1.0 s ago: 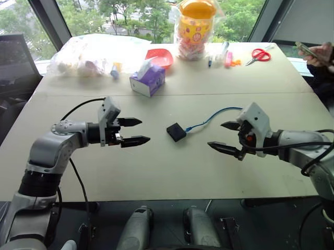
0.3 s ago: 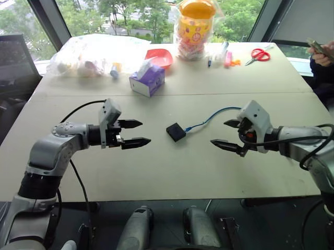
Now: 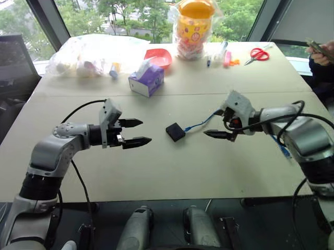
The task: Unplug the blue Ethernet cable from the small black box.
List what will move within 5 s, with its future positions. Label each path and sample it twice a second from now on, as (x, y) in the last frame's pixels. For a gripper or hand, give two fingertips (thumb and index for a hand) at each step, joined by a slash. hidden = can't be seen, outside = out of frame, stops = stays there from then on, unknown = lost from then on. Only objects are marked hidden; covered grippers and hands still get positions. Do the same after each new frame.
small black box: (176, 132) (176, 132) (169, 128) (166, 112) (161, 110) (160, 111) (149, 117) (152, 116) (154, 117) (152, 121) (144, 126)
blue Ethernet cable: (240, 123) (240, 123) (235, 124) (234, 121) (233, 122) (232, 123) (226, 128) (228, 128) (228, 129) (227, 132) (232, 132)
smartphone: (321, 51) (321, 53) (314, 53) (318, 54) stops
left gripper: (144, 122)/(152, 139) (140, 122)/(149, 139) (136, 119)/(148, 135) (148, 108)/(159, 120) (156, 104)/(166, 112) (163, 108)/(168, 115) (153, 116)/(157, 123) (157, 115)/(161, 121) (158, 116)/(162, 123) (156, 119)/(161, 126) (149, 124)/(153, 132)
right gripper: (213, 114)/(203, 132) (195, 123)/(190, 139) (180, 128)/(178, 132) (175, 113)/(176, 117) (173, 110)/(174, 116) (173, 112)/(173, 119) (178, 110)/(172, 126) (166, 119)/(163, 127) (165, 120)/(161, 129) (165, 124)/(161, 130) (176, 133)/(173, 137)
human hand: (319, 46)/(307, 49) (318, 47)/(305, 50) (308, 45)/(298, 49) (314, 49)/(304, 53) (312, 49)/(302, 53) (313, 48)/(303, 53) (311, 49)/(301, 52) (312, 48)/(302, 52) stops

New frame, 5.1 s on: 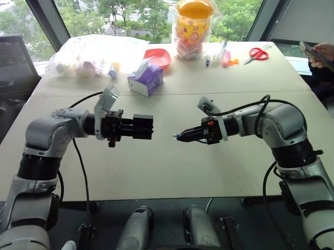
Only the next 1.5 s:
small black box: (142, 127) (150, 127) (161, 127) (168, 127)
blue Ethernet cable: (234, 132) (238, 127) (242, 122) (244, 119)
left gripper: (148, 126)/(151, 133) (153, 124)/(159, 134) (162, 122)/(169, 135) (162, 121)/(172, 139)
right gripper: (179, 135)/(176, 139) (194, 129)/(187, 134) (209, 123)/(196, 131) (218, 124)/(202, 134)

